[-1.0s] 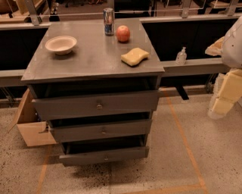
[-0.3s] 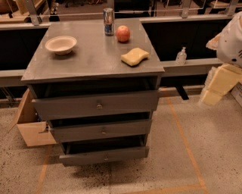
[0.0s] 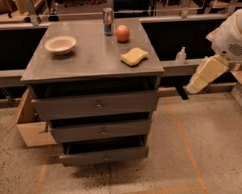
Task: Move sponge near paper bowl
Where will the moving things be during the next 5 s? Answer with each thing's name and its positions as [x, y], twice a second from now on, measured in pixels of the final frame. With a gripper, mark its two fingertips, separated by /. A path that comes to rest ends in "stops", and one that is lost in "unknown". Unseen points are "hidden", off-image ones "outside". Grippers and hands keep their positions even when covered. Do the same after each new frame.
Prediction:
yellow sponge: [135, 57] [135, 57] [135, 57] [135, 57] [135, 57] [135, 57] [135, 57] [134, 57] [131, 56] [116, 51] [103, 51]
robot gripper: [190, 90]/[207, 37] [174, 78]/[196, 36] [160, 67]/[184, 33] [151, 66]/[173, 35] [143, 66]/[163, 37] [134, 67]/[153, 41] [130, 68]/[150, 44] [132, 67]/[144, 50] [130, 65]/[138, 51] [117, 59]/[124, 46] [104, 59]/[111, 45]

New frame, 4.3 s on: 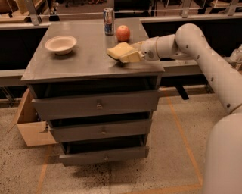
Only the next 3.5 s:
yellow sponge: [121, 52] [107, 51] [94, 51] [84, 51] [82, 51] [82, 52] [86, 54] [88, 56]
robot gripper: [121, 59]/[129, 47] [108, 59]/[115, 46] [95, 59]/[102, 45] [86, 58]/[92, 44] [84, 59]/[90, 44] [84, 59]/[90, 45] [91, 58]/[102, 39] [97, 58]/[114, 34]

